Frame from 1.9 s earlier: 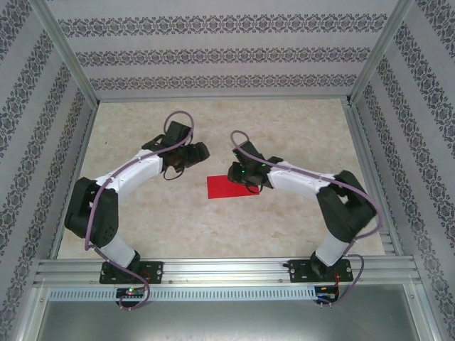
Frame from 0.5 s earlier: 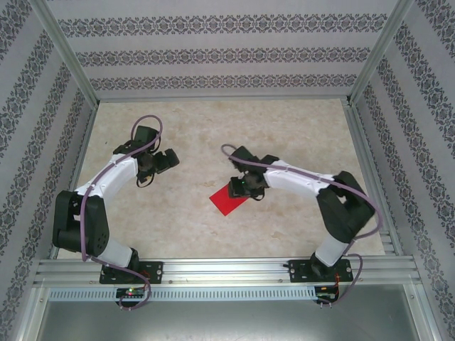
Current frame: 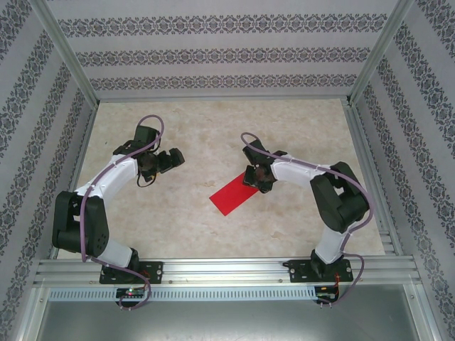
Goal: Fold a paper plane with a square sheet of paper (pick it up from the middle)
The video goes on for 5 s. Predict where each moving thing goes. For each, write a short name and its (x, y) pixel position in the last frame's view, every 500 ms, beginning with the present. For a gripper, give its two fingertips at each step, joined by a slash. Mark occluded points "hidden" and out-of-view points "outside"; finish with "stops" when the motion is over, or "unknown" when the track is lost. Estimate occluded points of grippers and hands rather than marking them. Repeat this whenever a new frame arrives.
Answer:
red folded paper: (235, 193) (230, 189) (227, 187) stops
robot's left gripper: (159, 174)/(179, 162) (163, 179)/(183, 167) (186, 192)/(200, 182) (200, 203)/(213, 194) (207, 206)/(219, 198) (211, 204)/(222, 198) (209, 204)/(222, 198) (213, 204)/(225, 199) (222, 192)/(233, 188) (218, 192)/(230, 189) (218, 195)/(226, 193)
robot's right gripper: (247, 183)/(256, 186) (232, 172)/(241, 173) (223, 166)/(231, 166) (230, 169)/(238, 170) stops

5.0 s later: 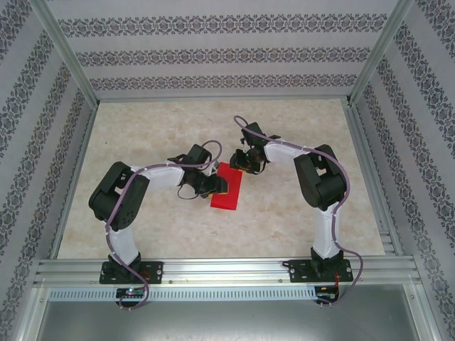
robot's left gripper: (219, 195)/(227, 192) (217, 201)/(218, 200) (217, 200)/(218, 199) (222, 195)/(226, 192) (225, 190)/(230, 187) (225, 190)/(232, 186) (226, 191)/(231, 187) (227, 190)/(230, 188) (227, 191)/(230, 189) (229, 189)/(231, 187) (231, 187)/(233, 185)
robot's right gripper: (233, 168)/(239, 170) (232, 168)/(239, 170) (229, 188)/(231, 188) (231, 189)/(232, 190) (231, 186)/(234, 188) (236, 181)/(241, 183) (234, 181)/(241, 185) (231, 187)/(235, 189) (235, 192)/(236, 192) stops

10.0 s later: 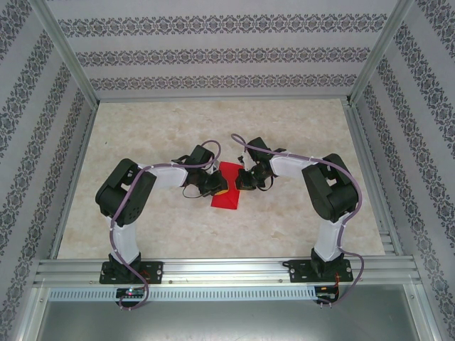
robot's right gripper: (237, 189)/(237, 189) (237, 188)/(237, 188) (236, 186)/(240, 186) (234, 193)/(236, 194) (231, 202)/(232, 202) (231, 203)/(232, 203) (233, 207)/(234, 207) (236, 198)/(237, 198) (230, 204)/(231, 204) stops

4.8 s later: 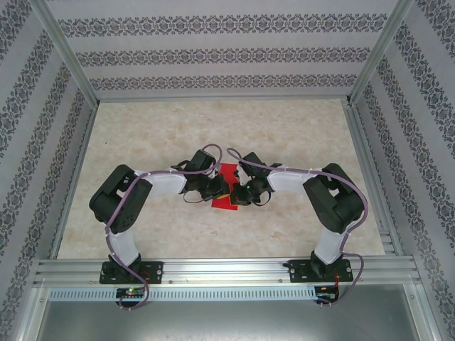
robot's left gripper: (228, 195)/(230, 194) (227, 196)/(228, 196) (227, 196)/(228, 196) (227, 196)/(229, 196) (230, 197)/(231, 196) (228, 197)/(229, 196) (220, 189)/(221, 188) (211, 178)/(212, 178) (225, 188)/(226, 187) (224, 192)/(224, 191) (224, 192)/(225, 191)
robot's right gripper: (231, 204)/(231, 204) (232, 200)/(232, 200) (235, 198)/(236, 198) (234, 205)/(234, 205) (234, 205)/(234, 205) (234, 206)/(234, 206) (234, 206)/(234, 206) (234, 206)/(234, 206) (234, 207)/(234, 207) (234, 209)/(234, 209) (239, 215)/(239, 215)

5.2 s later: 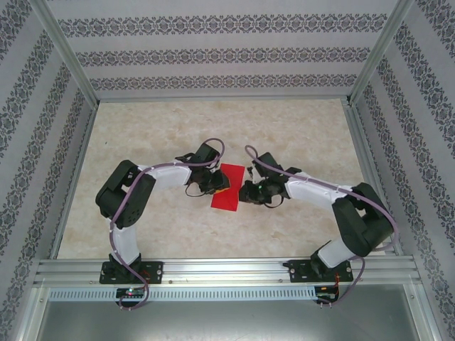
red folded paper: (227, 188) (227, 188) (227, 188) (227, 187) (225, 173) (202, 158) (194, 158) (205, 169) (212, 173) stops
robot's left gripper: (223, 190)/(227, 188) (211, 183)/(221, 177) (215, 191)/(224, 185) (223, 189)/(228, 186) (226, 182)/(227, 182) (204, 153)/(206, 153) (199, 162)/(200, 163) (210, 174)/(212, 175) (223, 175)/(238, 180) (182, 166)/(206, 161) (151, 170)/(174, 159)
robot's right gripper: (240, 200)/(243, 201) (239, 175)/(246, 178) (235, 184)/(238, 185) (236, 185)/(237, 185) (246, 165)/(257, 170) (275, 157)/(290, 167) (287, 158)/(302, 170) (292, 159)/(307, 172) (288, 160)/(302, 172) (234, 158)/(246, 164) (192, 172)/(204, 174)

